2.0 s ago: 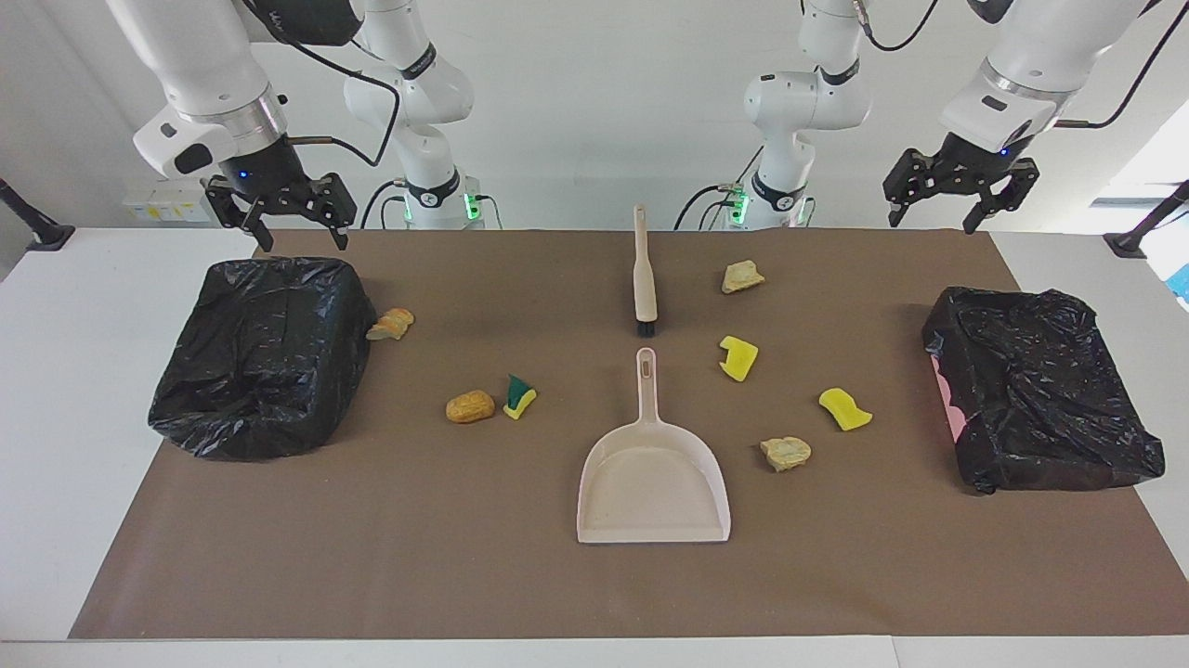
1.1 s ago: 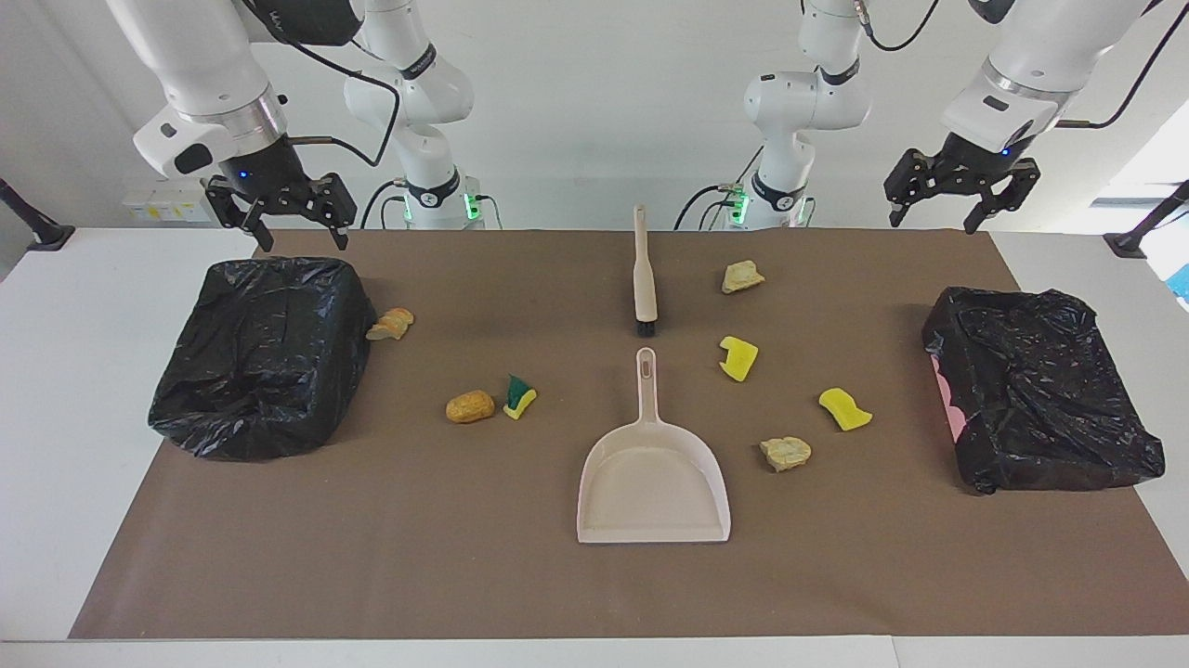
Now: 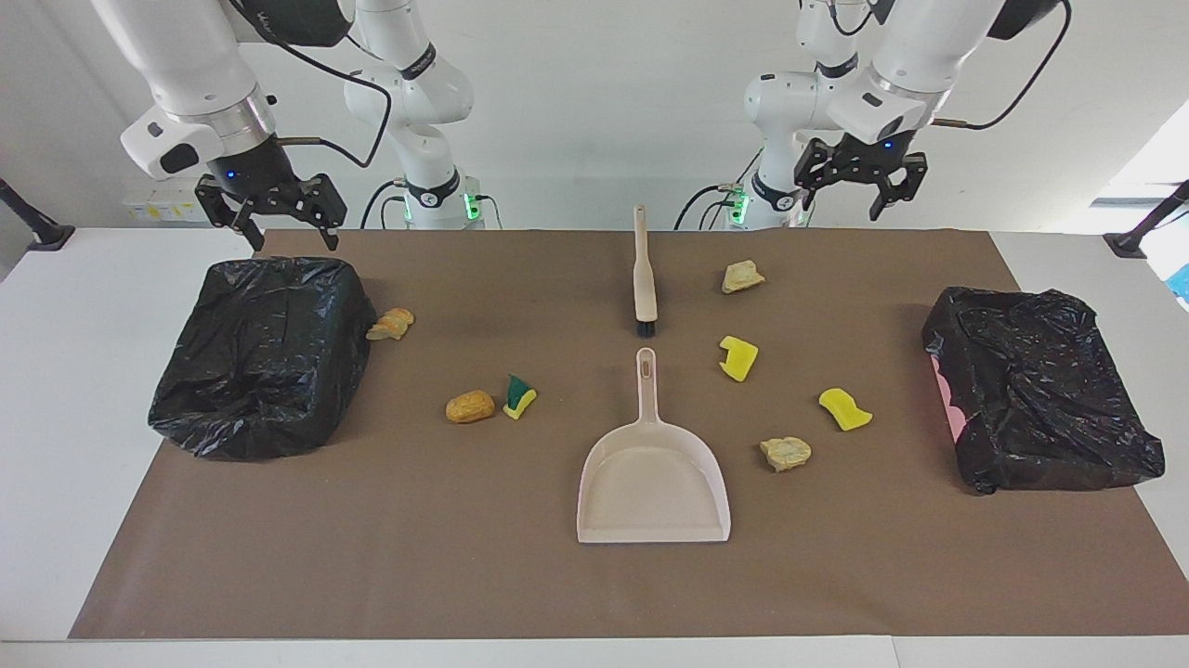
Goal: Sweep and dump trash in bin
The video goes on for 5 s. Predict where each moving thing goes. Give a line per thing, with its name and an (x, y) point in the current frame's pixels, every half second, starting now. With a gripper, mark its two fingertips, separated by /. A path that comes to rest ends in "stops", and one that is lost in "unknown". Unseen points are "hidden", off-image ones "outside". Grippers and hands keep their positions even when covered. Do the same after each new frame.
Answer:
beige hand brush: (643, 278) (643, 278) (643, 278) (643, 278) (641, 279) (639, 280) (659, 277) (700, 259) (730, 241) (748, 231) (753, 234)
robot's left gripper: (811, 208)/(873, 216) (707, 217)/(762, 223) (645, 223)/(693, 228) (626, 232)/(669, 236) (624, 235)/(659, 240) (636, 240)/(647, 242) (670, 234)/(682, 238) (727, 214)/(737, 222) (777, 213)/(784, 224) (803, 209)/(807, 221) (802, 214)/(805, 226)
robot's right gripper: (264, 246)/(333, 246) (261, 245)/(330, 245) (263, 242)/(331, 243) (301, 269)/(370, 265) (390, 324)/(455, 319) (474, 373)/(534, 370) (534, 397)/(593, 398) (609, 393)/(664, 393) (612, 401)/(658, 400) (626, 400)/(647, 399) (627, 399)/(645, 399)

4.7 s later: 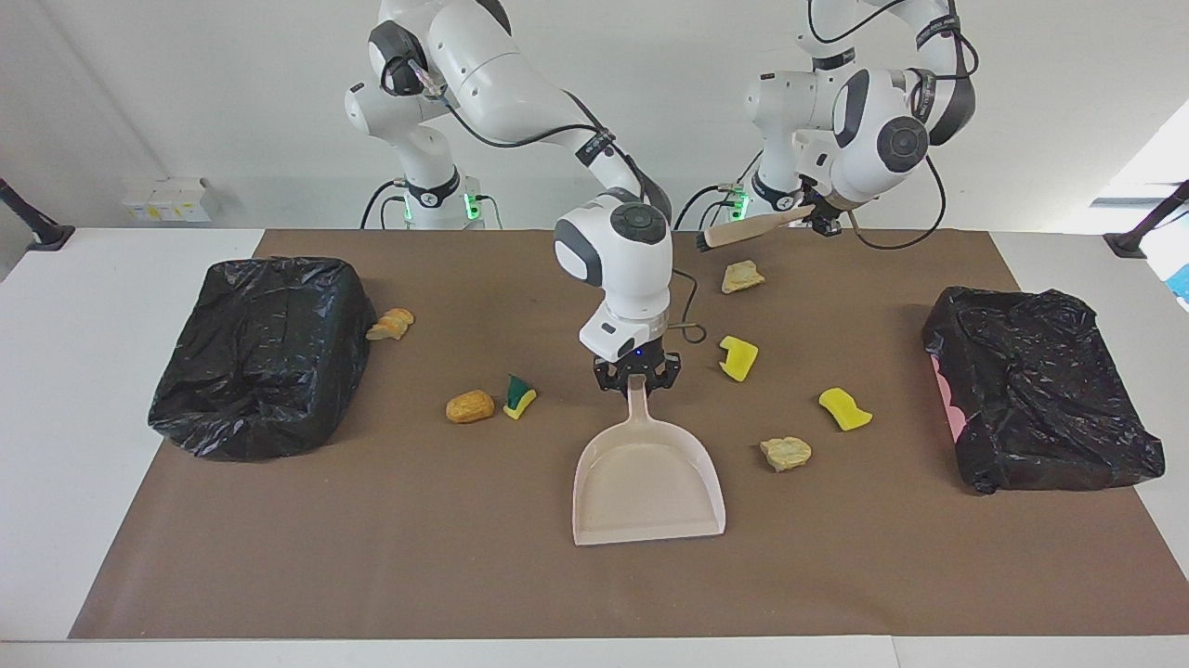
pale pink dustpan: (646, 469) (646, 469) (632, 466) (617, 462) (560, 442) (557, 411) (578, 376) (584, 372) (591, 369) (597, 367) (604, 370)
beige hand brush: (752, 228) (754, 237) (760, 262) (767, 289) (780, 327) (809, 360) (860, 382) (901, 383) (893, 366) (851, 356) (788, 356)
pale bread wedge: (743, 276) (743, 276) (750, 297) (758, 318) (770, 362) (775, 378) (771, 374) (771, 371) (771, 369) (771, 369) (746, 361)
notched yellow sponge piece: (738, 358) (738, 358) (738, 358) (738, 358) (735, 385) (731, 390) (728, 386) (726, 382) (726, 382) (726, 382) (708, 381)
curved yellow sponge piece: (845, 408) (845, 408) (845, 408) (845, 408) (845, 408) (845, 408) (845, 408) (845, 408) (845, 408) (825, 404) (768, 396)
robot's left gripper: (804, 209)/(807, 221) (800, 220)/(804, 232) (806, 244)/(811, 255) (815, 275)/(820, 286) (830, 312)/(836, 323) (856, 340)/(865, 352) (896, 348)/(908, 358) (908, 335)/(923, 340) (878, 313)/(892, 313) (823, 306)/(837, 304) (767, 307)/(781, 307)
robot's right gripper: (628, 400)/(644, 400) (622, 398)/(649, 398) (625, 398)/(643, 397) (594, 384)/(612, 382) (513, 367)/(531, 361) (488, 367)/(500, 353) (507, 358)/(513, 343) (521, 356)/(525, 341) (528, 354)/(531, 339) (533, 353)/(536, 338) (540, 361)/(543, 347)

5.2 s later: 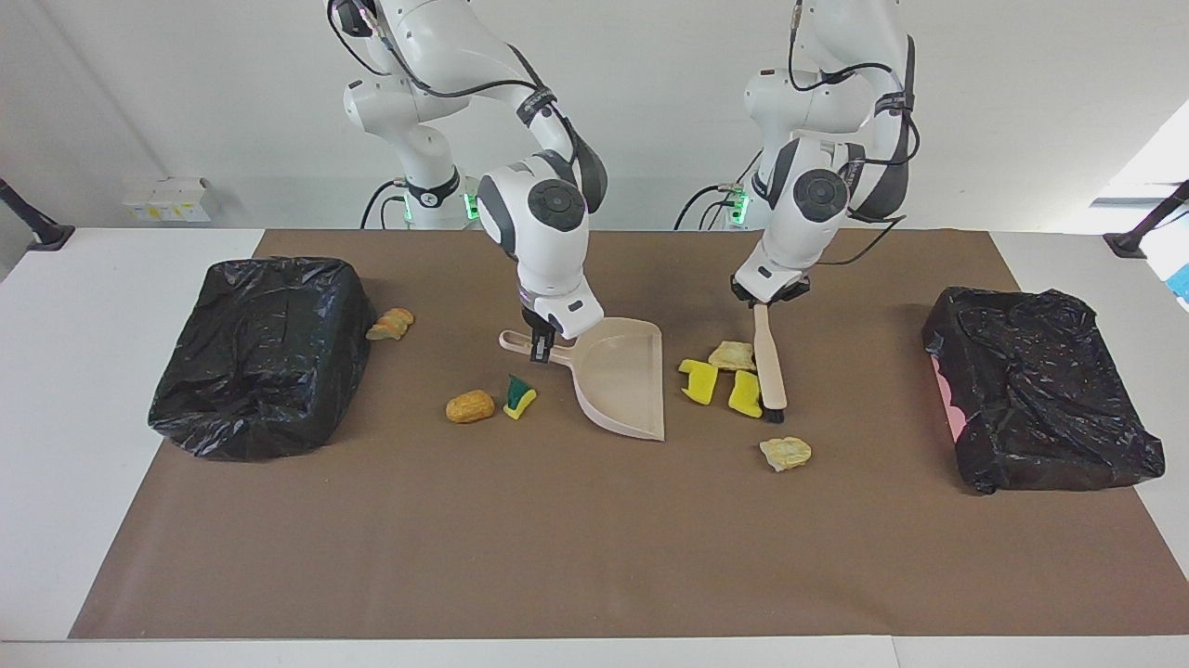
beige hand brush: (767, 356) (699, 342) (682, 348) (737, 383) (823, 429) (840, 439) (791, 418) (723, 387) (689, 376) stops
pale bread wedge: (734, 356) (662, 344) (637, 346) (628, 350) (622, 351) (617, 349) (624, 350) (626, 352) (626, 353) (622, 357) (604, 354)
notched yellow sponge piece: (699, 380) (639, 368) (615, 373) (605, 377) (597, 377) (591, 375) (600, 376) (602, 377) (602, 377) (593, 381) (574, 379)
curved yellow sponge piece: (745, 393) (670, 385) (641, 393) (629, 400) (622, 401) (616, 398) (622, 399) (624, 400) (618, 398) (601, 401) (578, 400)
bread chunk with orange crust: (786, 453) (786, 453) (786, 453) (786, 453) (786, 453) (786, 453) (750, 444) (687, 414) (652, 403) (634, 407) (613, 404)
robot's left gripper: (752, 306)/(765, 306) (690, 296)/(702, 298) (657, 291)/(669, 294) (718, 326)/(732, 328) (819, 369)/(834, 371) (844, 381)/(860, 385) (802, 363)/(816, 368) (732, 334)/(744, 339) (683, 322)/(696, 326) (689, 326)/(702, 329) (697, 314)/(711, 315)
robot's right gripper: (541, 363)/(543, 349) (544, 370)/(547, 356) (545, 370)/(548, 356) (544, 371)/(548, 358) (538, 370)/(542, 356) (531, 366)/(535, 352) (538, 369)/(542, 355) (542, 368)/(546, 355) (541, 369)/(545, 355) (538, 370)/(542, 356) (496, 363)/(501, 348)

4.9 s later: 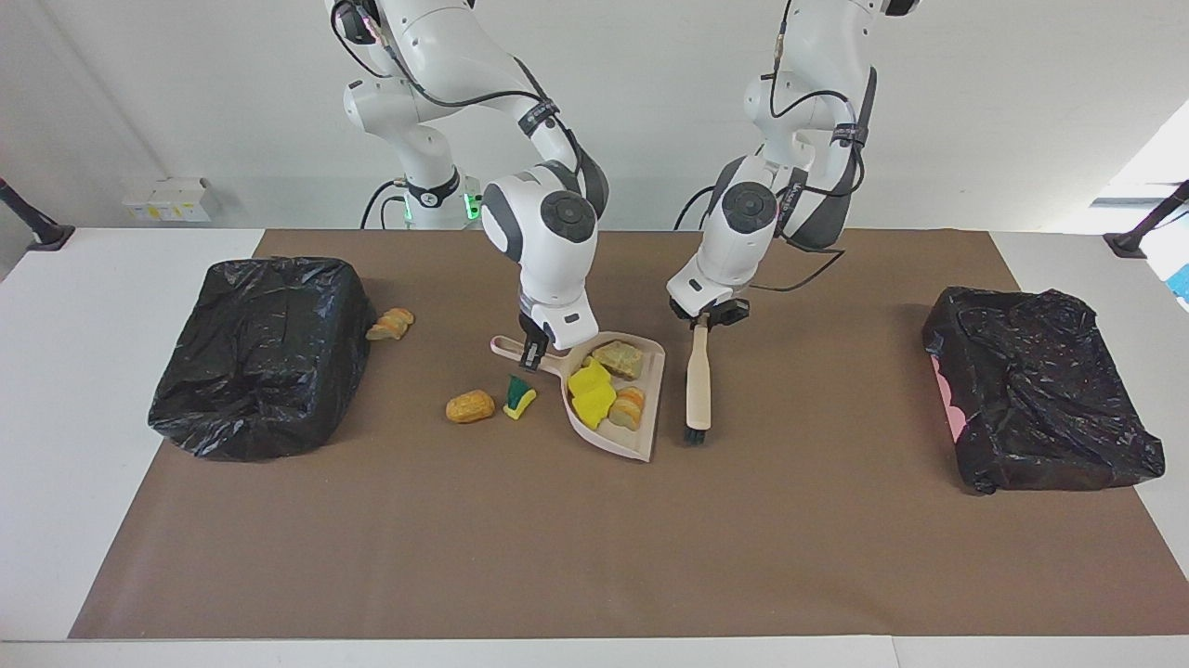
pale pink dustpan: (604, 388) (506, 365) (422, 352) (356, 335) (256, 310) (182, 291) (175, 265) (204, 265) (197, 262) (180, 246) (206, 256)
beige hand brush: (699, 380) (674, 333) (658, 294) (662, 279) (659, 275) stops
pale bread wedge: (619, 358) (525, 332) (444, 315) (381, 300) (288, 279) (219, 263) (240, 253) (312, 280) stops
notched yellow sponge piece: (589, 382) (491, 359) (409, 346) (342, 331) (245, 305) (173, 286) (192, 266) (245, 276) (243, 271) (264, 296) (253, 311)
curved yellow sponge piece: (593, 403) (498, 384) (415, 372) (346, 359) (249, 333) (176, 314) (201, 296) (247, 306) (249, 301) (266, 319) (259, 334)
bread chunk with orange crust: (626, 408) (537, 384) (457, 367) (389, 353) (293, 333) (221, 317) (284, 309) (319, 304) stops
robot's left gripper: (697, 317)/(711, 318) (667, 280)/(680, 279) (637, 244)/(649, 243) (641, 235)/(653, 234) (641, 235)/(653, 234) (638, 236)/(660, 235) (622, 252)/(666, 253) (670, 293)/(723, 296) (785, 268)/(847, 277) (861, 235)/(930, 244) (875, 235)/(943, 243)
robot's right gripper: (506, 365)/(511, 350) (422, 351)/(428, 335) (324, 343)/(330, 327) (193, 314)/(201, 298) (87, 276)/(95, 259) (102, 273)/(107, 256) (69, 237)/(76, 220) (105, 239)/(111, 223) (98, 232)/(103, 216) (77, 210)/(84, 194) (120, 231)/(127, 216)

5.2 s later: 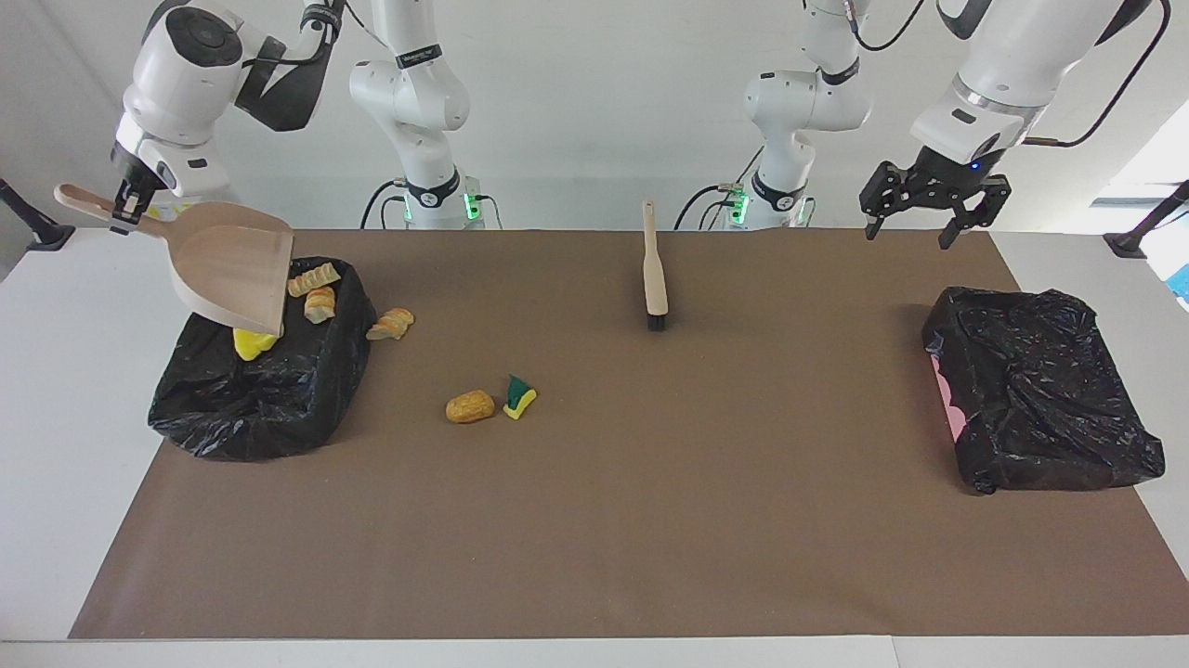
pale pink dustpan: (215, 260) (354, 305) (462, 355) (514, 385) (572, 415) (601, 430) (610, 441) stops
robot's left gripper: (880, 233)/(948, 240) (888, 230)/(956, 236) (905, 231)/(973, 235) (913, 231)/(980, 235) (914, 231)/(981, 235) (911, 229)/(978, 233) (906, 227)/(972, 231) (865, 254)/(933, 262) (751, 317)/(813, 328) (645, 351)/(701, 358) (601, 372)/(653, 375)
robot's right gripper: (144, 241)/(151, 227) (264, 274)/(273, 261) (387, 304)/(400, 294) (469, 317)/(486, 311) (548, 339)/(566, 337) (605, 370)/(621, 371) (593, 353)/(643, 355) (621, 281)/(670, 284) (624, 241)/(668, 243) (625, 239)/(664, 239) (636, 237)/(659, 237)

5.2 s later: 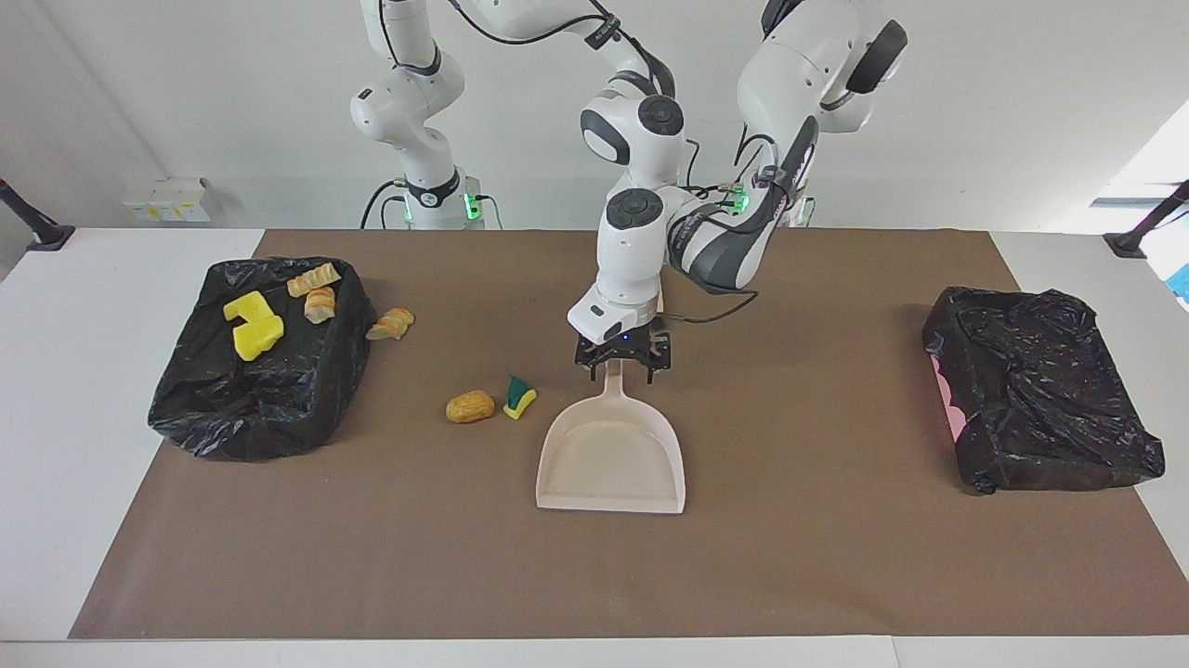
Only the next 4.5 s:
pale pink dustpan: (611, 443) (611, 443) (628, 442) (641, 429) (646, 410) (642, 392) (639, 385) stops
beige hand brush: (654, 273) (645, 276) (562, 294) (455, 301) (411, 285) (407, 286) (420, 305) (419, 314) (410, 317) (400, 321)
golden croissant piece: (390, 325) (390, 325) (390, 325) (390, 325) (390, 325) (391, 326) (405, 347) (413, 358) stops
robot's left gripper: (596, 378)/(648, 380) (609, 383)/(631, 385) (624, 382)/(641, 384) (668, 367)/(685, 373) (695, 358)/(706, 370) (694, 357)/(699, 371) stops
robot's right gripper: (640, 238)/(654, 238) (628, 249)/(640, 251) (569, 249)/(581, 253) (476, 256)/(488, 262) (437, 229)/(448, 237) (431, 237)/(442, 244) (446, 260)/(457, 265) (443, 248)/(455, 254) (418, 256)/(429, 262) (421, 274)/(432, 279)

